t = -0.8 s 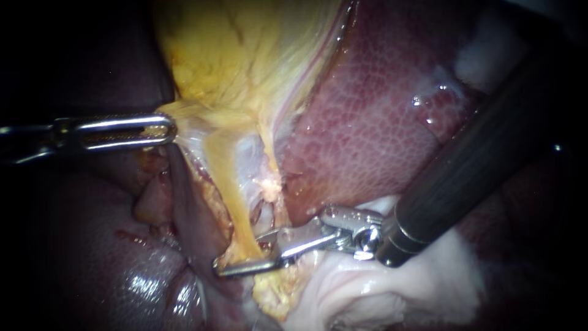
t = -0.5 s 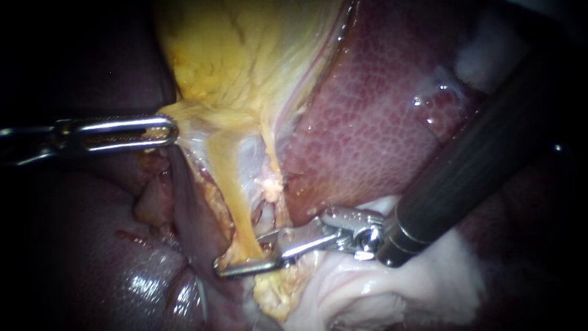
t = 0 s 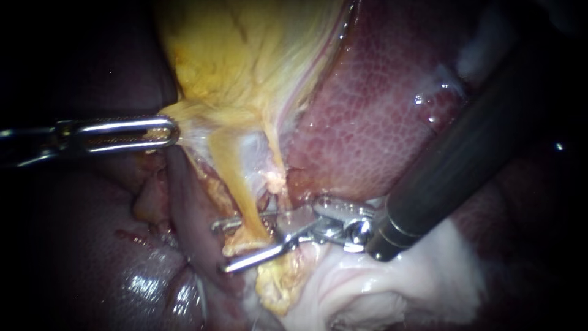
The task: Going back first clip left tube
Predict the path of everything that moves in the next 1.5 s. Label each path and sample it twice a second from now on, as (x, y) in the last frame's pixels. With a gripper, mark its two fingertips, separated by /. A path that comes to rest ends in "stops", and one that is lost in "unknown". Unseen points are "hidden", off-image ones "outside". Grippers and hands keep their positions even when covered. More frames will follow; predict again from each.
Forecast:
white surgical clip: (247, 246) (253, 247) (260, 251) (267, 256)
yellow gallbladder with duct: (249, 80) (249, 81) (259, 83) (272, 85)
left gripper: (178, 131)/(174, 127) (177, 132)/(172, 128) (203, 142)/(198, 138) (237, 155)/(231, 150)
right gripper: (212, 226)/(223, 268) (260, 212)/(265, 261) (303, 189)/(310, 242) (345, 165)/(354, 219)

